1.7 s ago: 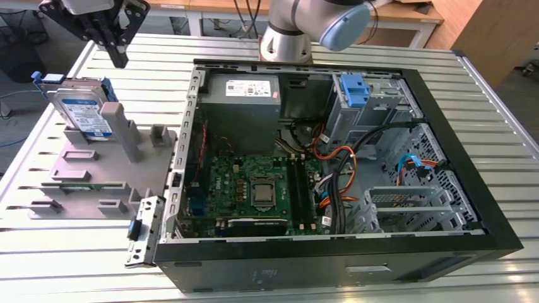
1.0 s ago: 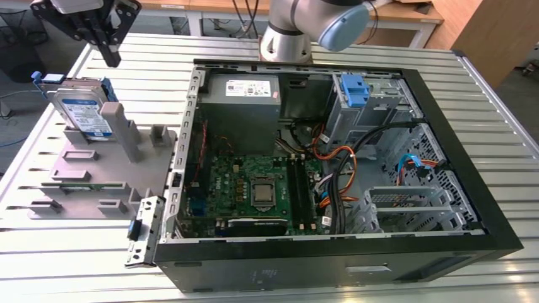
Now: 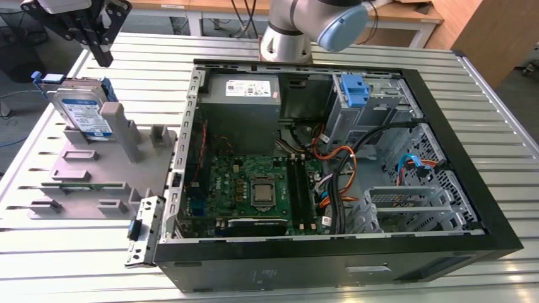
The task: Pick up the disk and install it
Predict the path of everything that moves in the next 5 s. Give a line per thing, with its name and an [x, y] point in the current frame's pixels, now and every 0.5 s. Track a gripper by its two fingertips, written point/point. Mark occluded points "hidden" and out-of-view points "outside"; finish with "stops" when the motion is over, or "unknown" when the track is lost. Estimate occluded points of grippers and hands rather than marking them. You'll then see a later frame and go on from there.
gripper: [108, 67]/[108, 67] [108, 67]/[107, 67] [107, 67]/[107, 67] [107, 67]/[106, 67] [106, 67]/[106, 67] [104, 67]/[103, 67] [100, 67]/[99, 67] stops

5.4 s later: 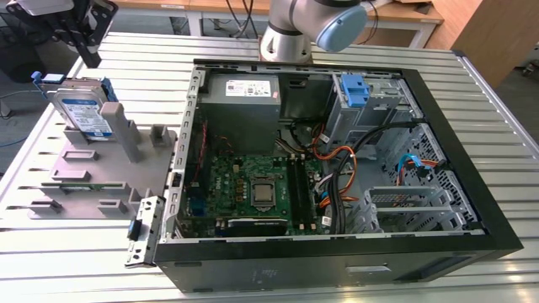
gripper: [96, 68]/[96, 68] [93, 70]/[92, 70] [87, 71]/[87, 71] [82, 72]/[81, 72] [79, 74]/[78, 74] [76, 76]/[76, 76] [74, 78]/[74, 78] [73, 79]/[72, 79] [70, 80]/[70, 80] stops

